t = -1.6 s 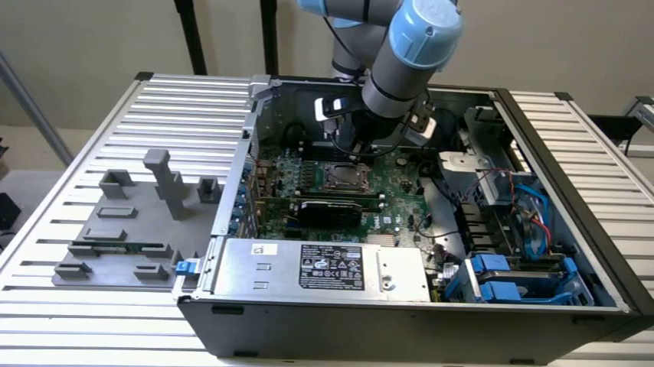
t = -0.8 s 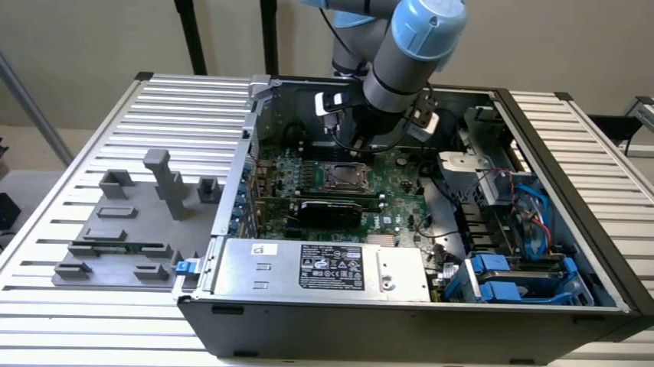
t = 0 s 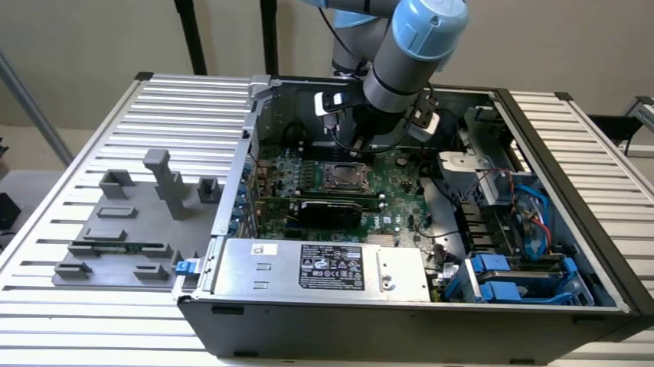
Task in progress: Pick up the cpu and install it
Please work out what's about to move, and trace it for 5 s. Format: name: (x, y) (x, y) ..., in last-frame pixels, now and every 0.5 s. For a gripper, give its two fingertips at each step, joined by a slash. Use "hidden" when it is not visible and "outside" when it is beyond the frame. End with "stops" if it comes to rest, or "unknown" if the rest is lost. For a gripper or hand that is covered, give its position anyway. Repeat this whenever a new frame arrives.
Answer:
gripper: (352, 156)/(352, 156) (352, 156)/(352, 156) (352, 156)/(352, 156) (352, 157)/(352, 157) (353, 159)/(353, 159) (353, 161)/(353, 161) (352, 163)/(352, 163) (347, 164)/(347, 164) (343, 164)/(343, 164) stops

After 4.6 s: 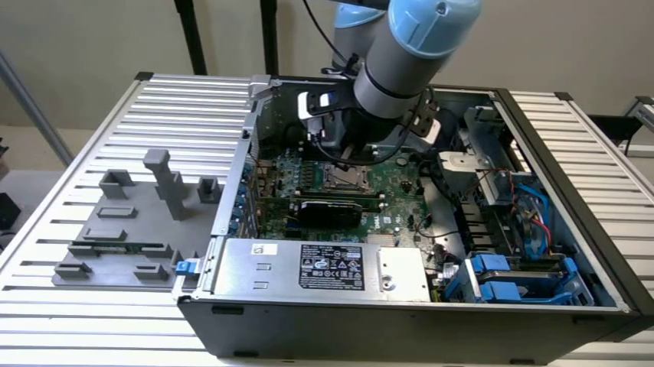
metal CPU socket lever: (334, 161) (333, 162) (331, 163) (330, 164) (328, 165) (325, 166) (323, 167) stops
gripper: (342, 164)/(342, 164) (337, 161)/(337, 161) (333, 163)/(333, 163) (334, 164)/(334, 164) (334, 167)/(334, 166) (329, 170)/(329, 170) (326, 173)/(327, 173) (326, 173)/(326, 173) (325, 177)/(325, 176) stops

